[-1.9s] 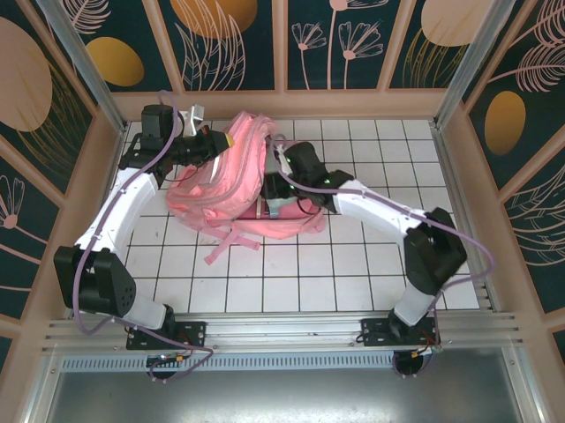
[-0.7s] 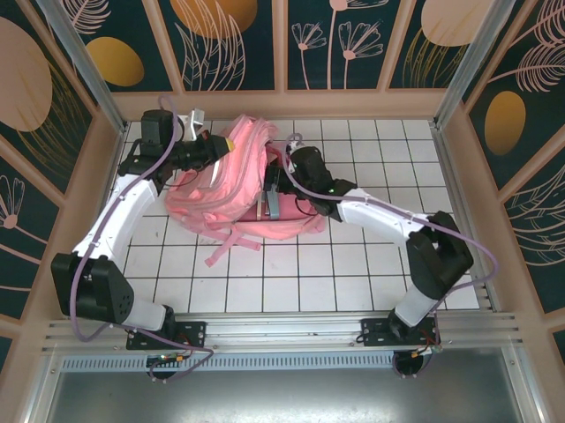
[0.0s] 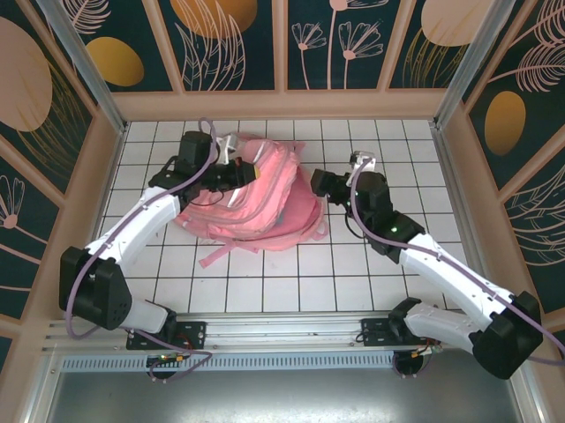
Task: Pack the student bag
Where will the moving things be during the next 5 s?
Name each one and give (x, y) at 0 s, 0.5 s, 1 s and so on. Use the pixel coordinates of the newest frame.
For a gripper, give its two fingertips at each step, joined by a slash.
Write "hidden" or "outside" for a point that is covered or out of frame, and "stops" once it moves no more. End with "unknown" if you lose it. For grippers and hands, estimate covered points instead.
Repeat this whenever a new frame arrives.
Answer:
robot's left gripper: (257, 174)/(257, 174) (250, 188)/(264, 185) (183, 224)/(194, 213) (187, 230)/(194, 221) (194, 202)/(203, 190) (176, 214)/(191, 199) (165, 209)/(182, 195) (167, 208)/(183, 194) (167, 208)/(183, 193) (169, 207)/(185, 193) (190, 232)/(202, 218)
robot's right gripper: (319, 171)/(345, 174) (314, 180)/(339, 183) (323, 187)/(340, 195) (320, 199)/(334, 206) (318, 206)/(332, 210) (250, 248)/(266, 246) (228, 245)/(243, 248) (226, 237)/(239, 242) (232, 236)/(242, 238) (239, 237)/(240, 237) (242, 236)/(243, 236)

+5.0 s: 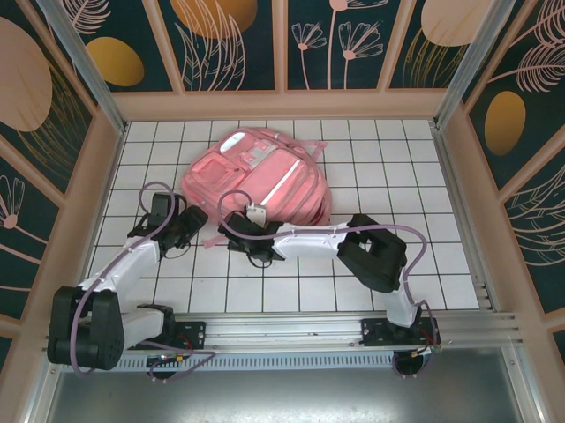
pink backpack: (259, 186) (259, 186) (259, 186) (259, 187) (258, 187) (275, 183) (292, 187) stops
robot's left gripper: (189, 232)/(201, 218) (201, 221)/(209, 210) (204, 214)/(204, 214) (199, 211)/(200, 210) (198, 209)/(198, 208) (209, 186)/(213, 183) (205, 180)/(220, 167) (220, 224)/(230, 212) (240, 225)/(247, 217) (244, 223)/(245, 223) (244, 224)/(244, 224)
robot's right gripper: (242, 236)/(243, 236) (240, 237)/(241, 238) (242, 238)/(243, 238) (257, 245)/(258, 245) (289, 243)/(289, 243) (289, 241)/(290, 241) (262, 244)/(262, 244) (257, 241)/(257, 241) (255, 241)/(256, 241) (256, 242)/(257, 242) (263, 247)/(264, 247)

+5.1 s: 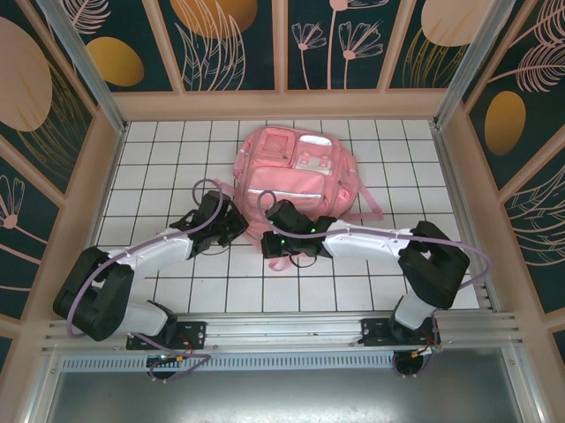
pink backpack: (296, 189) (294, 189) (289, 189) (284, 189) (282, 189) (281, 189) stops
robot's left gripper: (243, 224)/(244, 224) (240, 221)/(241, 221) (231, 210)/(237, 206) (198, 207)/(217, 191) (210, 236)/(222, 224) (215, 229)/(225, 218) (221, 222)/(225, 218) (220, 222)/(220, 222) (216, 222)/(217, 222) (213, 221)/(214, 221) (217, 224)/(217, 224)
robot's right gripper: (265, 248)/(266, 248) (298, 246)/(299, 246) (310, 241)/(310, 241) (246, 239)/(246, 239) (233, 235)/(234, 235) (233, 239)/(233, 239) (231, 238)/(232, 238) (240, 243)/(241, 243) (267, 249)/(268, 249) (308, 240)/(309, 241) (315, 233)/(328, 237)

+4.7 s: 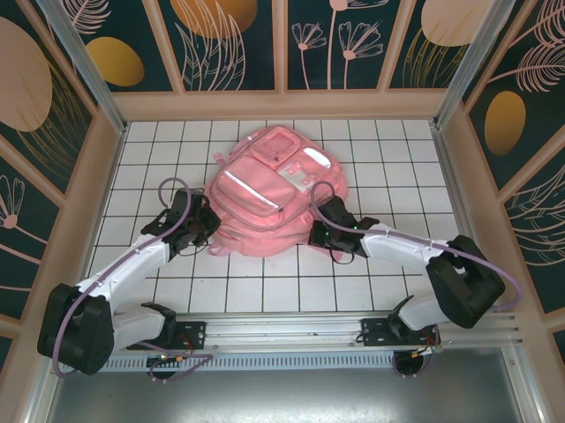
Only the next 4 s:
pink backpack: (275, 191) (282, 195) (289, 198) (297, 202) stops
robot's left gripper: (214, 221)/(215, 221) (224, 227)/(224, 227) (262, 245)/(267, 244) (287, 247)/(304, 251) (192, 180)/(229, 180) (138, 209)/(170, 200) (143, 197)/(174, 189) (147, 197)/(178, 191) (151, 193)/(182, 189)
robot's right gripper: (316, 236)/(317, 236) (312, 227)/(332, 232) (343, 208)/(363, 216) (346, 198)/(374, 208) (377, 159)/(409, 174) (392, 175)/(427, 180) (394, 199)/(423, 208) (386, 186)/(416, 193) (385, 187)/(415, 194)

